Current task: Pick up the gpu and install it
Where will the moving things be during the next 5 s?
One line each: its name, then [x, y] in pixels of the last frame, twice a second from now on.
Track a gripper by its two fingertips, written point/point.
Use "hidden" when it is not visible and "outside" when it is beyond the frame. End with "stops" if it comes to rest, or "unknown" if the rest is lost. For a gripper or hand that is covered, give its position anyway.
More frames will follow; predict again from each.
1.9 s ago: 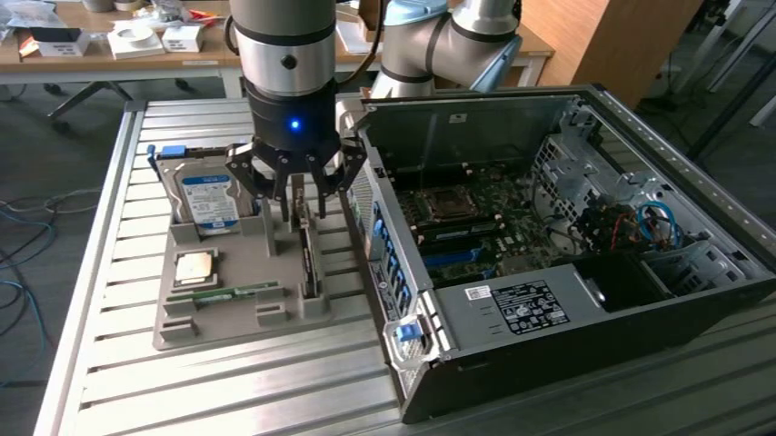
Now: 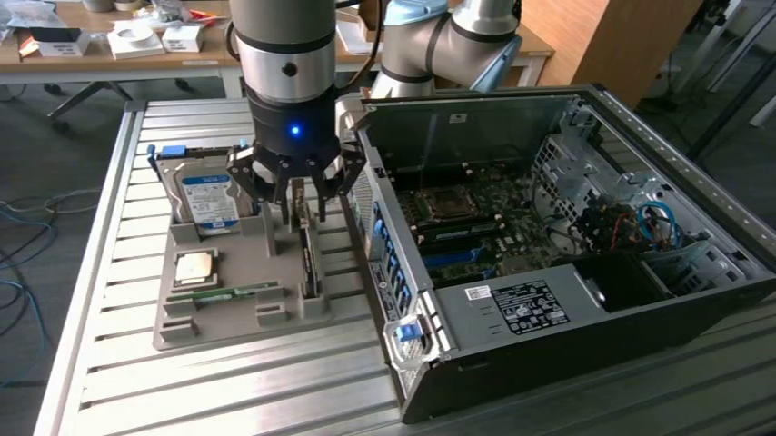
gripper: [321, 218]/[289, 221] [321, 219]/[289, 222] [321, 223]/[290, 226] [321, 224]/[290, 227] [321, 225]/[290, 228] [321, 227]/[290, 230] [321, 230]/[290, 234] [322, 234]/[291, 237] stops

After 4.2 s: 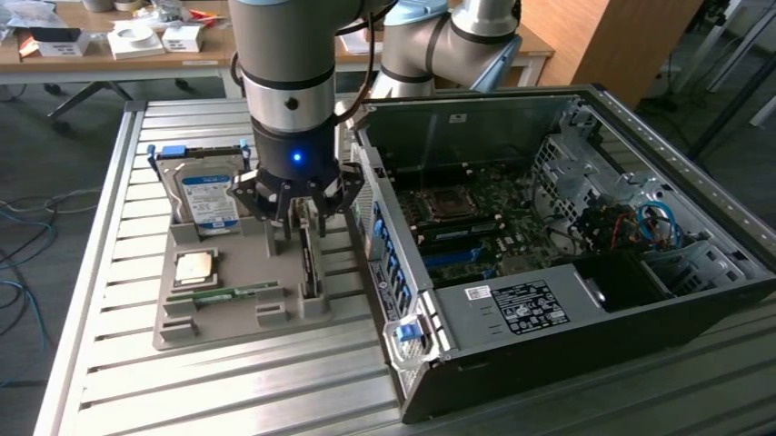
gripper: [322, 234]/[291, 237] [322, 236]/[291, 239] [322, 238]/[291, 241] [322, 241]/[292, 244] [322, 243]/[292, 246] [322, 245]/[292, 248] [322, 247]/[292, 250] stops

